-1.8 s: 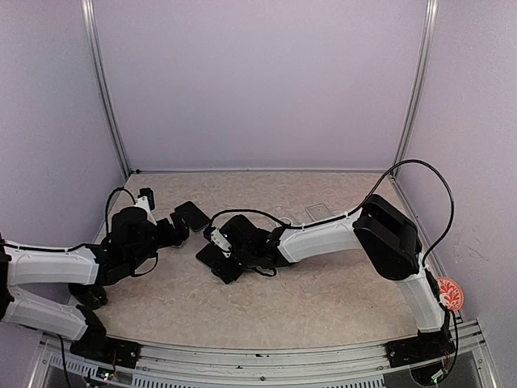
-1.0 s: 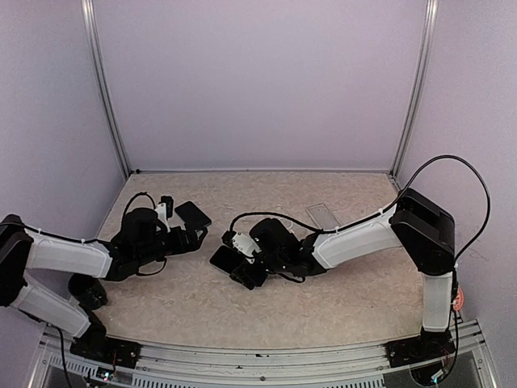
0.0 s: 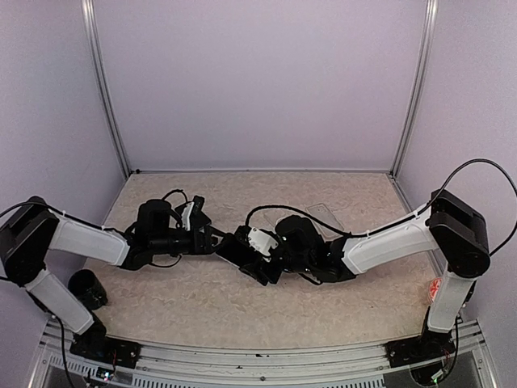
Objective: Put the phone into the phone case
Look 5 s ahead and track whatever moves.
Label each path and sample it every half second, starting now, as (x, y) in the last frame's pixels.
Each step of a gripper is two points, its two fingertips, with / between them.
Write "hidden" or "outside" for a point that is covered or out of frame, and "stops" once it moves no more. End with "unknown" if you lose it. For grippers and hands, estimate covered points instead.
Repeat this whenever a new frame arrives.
black phone: (240, 254) (241, 253) (241, 252) (242, 248) (243, 243) (246, 235) (254, 228) (265, 223) (269, 227) stops
robot's left gripper: (217, 240)/(231, 239) (227, 246)/(233, 244) (231, 246)/(233, 246) (233, 245)/(234, 245) (231, 240)/(231, 240) (227, 226)/(227, 226) (232, 221)/(232, 221) (243, 216)/(243, 217) (248, 220)/(248, 220) (248, 220)/(248, 221) (243, 215)/(242, 217)
robot's right gripper: (241, 269)/(253, 246) (240, 269)/(252, 245) (242, 269)/(255, 245) (241, 268)/(258, 239) (248, 245)/(272, 218) (267, 231)/(287, 215) (279, 232)/(282, 223) (276, 236)/(276, 228) (274, 233)/(273, 227) (273, 232)/(273, 229) (273, 233)/(273, 233)

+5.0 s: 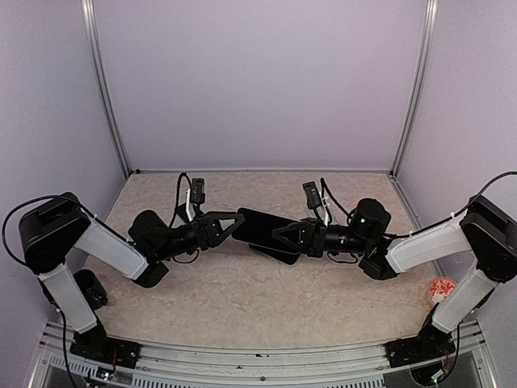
black phone: (267, 230) (269, 236) (274, 236) (278, 232) (279, 233) (277, 239) (270, 244) stops
robot's left gripper: (243, 215)/(243, 217) (233, 213)/(236, 215) (230, 213)/(235, 214) (229, 216)/(234, 217) (230, 220)/(235, 220) (231, 221)/(236, 221) (231, 221)/(236, 221) (229, 227)/(237, 224) (232, 229)/(244, 223) (236, 238)/(252, 231) (237, 248)/(256, 239)
robot's right gripper: (273, 233)/(273, 233) (274, 237)/(274, 237) (278, 238)/(278, 238) (278, 231)/(279, 231) (277, 233)/(278, 233) (275, 238)/(276, 237) (270, 244)/(271, 244) (273, 245)/(274, 245) stops

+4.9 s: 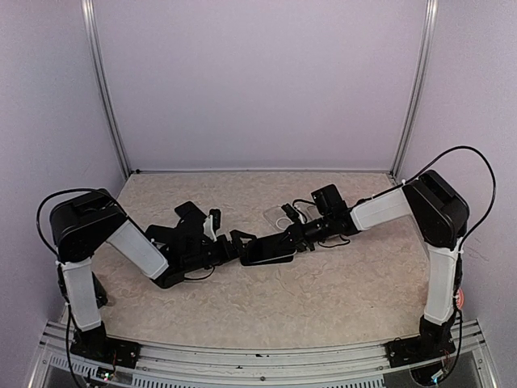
black phone case: (267, 253) (269, 256) (271, 260) (275, 265) (277, 266) (278, 264) (277, 263) (274, 263) (271, 263) stops
robot's left gripper: (237, 247)/(255, 239) (241, 250)/(260, 241) (244, 251)/(263, 242) (244, 257)/(263, 247) (249, 260)/(267, 250) (250, 260)/(269, 251) (249, 259)/(266, 250) (246, 258)/(263, 249) (255, 258)/(269, 251) (258, 258)/(267, 253) (260, 260)/(266, 255)
robot's right gripper: (274, 248)/(275, 248) (274, 249)/(274, 250) (274, 251)/(275, 252) (279, 254)/(279, 255) (281, 255)/(282, 256) (279, 255)/(279, 256) (278, 256)/(279, 257) (276, 255)/(277, 257) stops

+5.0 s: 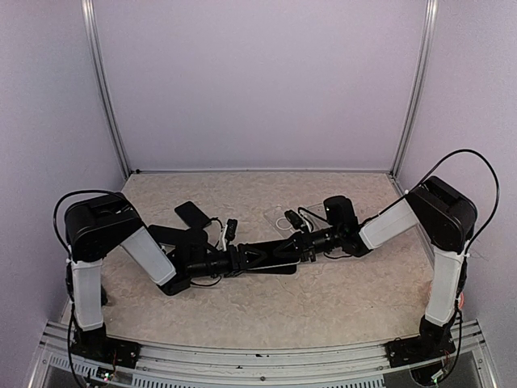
black phone case: (270, 262) (270, 261) (270, 260) (270, 260) (270, 259) (270, 258) (270, 257) (271, 250) (267, 255) (267, 258) (267, 261)
robot's left gripper: (260, 260)/(266, 255) (260, 259)/(264, 257) (262, 258)/(265, 255) (263, 257)/(264, 256) (261, 258)/(263, 257) (260, 257)/(262, 255) (260, 255)/(261, 254) (259, 249)/(260, 248) (255, 251)/(255, 250) stops
robot's right gripper: (274, 254)/(275, 255) (274, 255)/(275, 257) (275, 255)/(277, 258) (275, 254)/(279, 258) (276, 253)/(282, 258) (282, 249)/(288, 254) (292, 243)/(298, 248) (298, 241)/(302, 244) (298, 257)/(299, 258) (296, 260)/(296, 257) (296, 261)/(296, 258)

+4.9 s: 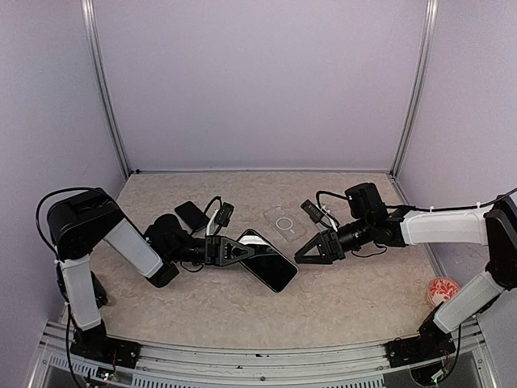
black phone: (267, 260) (267, 262) (267, 262) (266, 261) (266, 260) (260, 253) (260, 252) (261, 257) (260, 254) (259, 249) (259, 243)
black phone case: (267, 261) (267, 263) (267, 263) (266, 262) (266, 260) (260, 254) (260, 253) (261, 258) (260, 255) (259, 249) (259, 244)
robot's left gripper: (254, 253)/(254, 252) (254, 255)/(254, 255) (255, 254)/(254, 254) (256, 254)/(255, 254) (258, 251)/(256, 250) (258, 247)/(256, 246) (258, 246)/(257, 246) (259, 250)/(258, 250) (256, 247)/(255, 247) (256, 243)/(256, 243) (256, 235)/(256, 235)
robot's right gripper: (296, 260)/(296, 257) (293, 266)/(291, 265) (289, 274)/(287, 273) (289, 274)/(288, 274) (287, 271)/(287, 271) (282, 261)/(282, 261) (282, 260)/(282, 261) (282, 259)/(283, 260) (286, 260)/(288, 259) (277, 262)/(279, 262) (275, 261)/(276, 261)

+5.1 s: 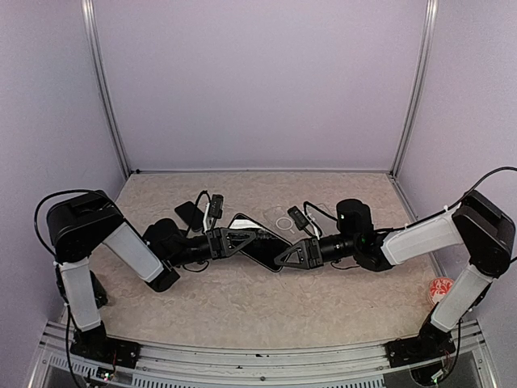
black phone: (259, 242) (257, 239) (257, 241) (260, 248) (264, 255) (266, 258) (267, 258) (274, 239) (275, 228) (276, 225) (277, 222)
black phone case: (259, 242) (257, 240) (257, 241) (260, 249) (264, 256) (266, 259) (267, 259) (274, 240) (275, 228) (276, 226) (277, 223)
robot's left gripper: (256, 235)/(255, 235) (255, 235)/(254, 235) (250, 232)/(250, 233) (254, 242)/(254, 242) (260, 249)/(260, 249) (263, 252)/(263, 252) (256, 244)/(254, 245) (249, 238)/(247, 238) (268, 244)/(266, 245) (278, 247)/(277, 249) (281, 251)/(281, 251)
robot's right gripper: (275, 262)/(275, 262) (276, 261)/(276, 260) (283, 253)/(285, 252) (284, 247)/(285, 246) (279, 262)/(281, 260) (278, 267)/(278, 267) (279, 266)/(280, 265) (288, 249)/(288, 249) (287, 237)/(288, 237) stops

